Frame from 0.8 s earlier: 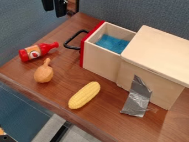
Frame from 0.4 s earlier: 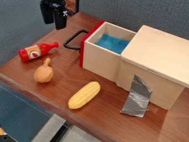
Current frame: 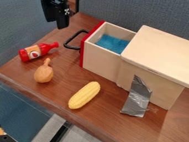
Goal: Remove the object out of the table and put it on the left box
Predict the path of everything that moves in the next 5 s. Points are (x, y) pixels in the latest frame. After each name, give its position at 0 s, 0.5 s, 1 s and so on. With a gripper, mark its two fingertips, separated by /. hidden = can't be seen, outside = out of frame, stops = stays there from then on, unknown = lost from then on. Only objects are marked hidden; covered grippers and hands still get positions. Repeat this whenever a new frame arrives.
yellow toy corn cob: (84, 95) (84, 95) (84, 95) (84, 95) (83, 94) (80, 91) (77, 88) (74, 85) (82, 61) (93, 31) (107, 24)
black robot gripper: (52, 21)/(63, 28) (69, 50)/(83, 61) (79, 67)/(94, 81) (77, 80)/(90, 93) (71, 90)/(82, 100) (69, 91)/(79, 98) (66, 89)/(77, 95) (63, 86)/(74, 92) (71, 63)/(83, 66) (81, 35)/(95, 35) (98, 28)/(113, 26)

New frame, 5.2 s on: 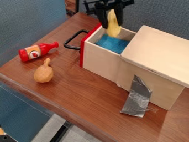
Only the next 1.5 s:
yellow toy corn cob: (113, 23) (115, 31) (114, 42) (113, 46)
black robot gripper: (105, 28)/(120, 25) (107, 32)/(123, 29) (102, 25)/(124, 26) (98, 23)/(121, 29)

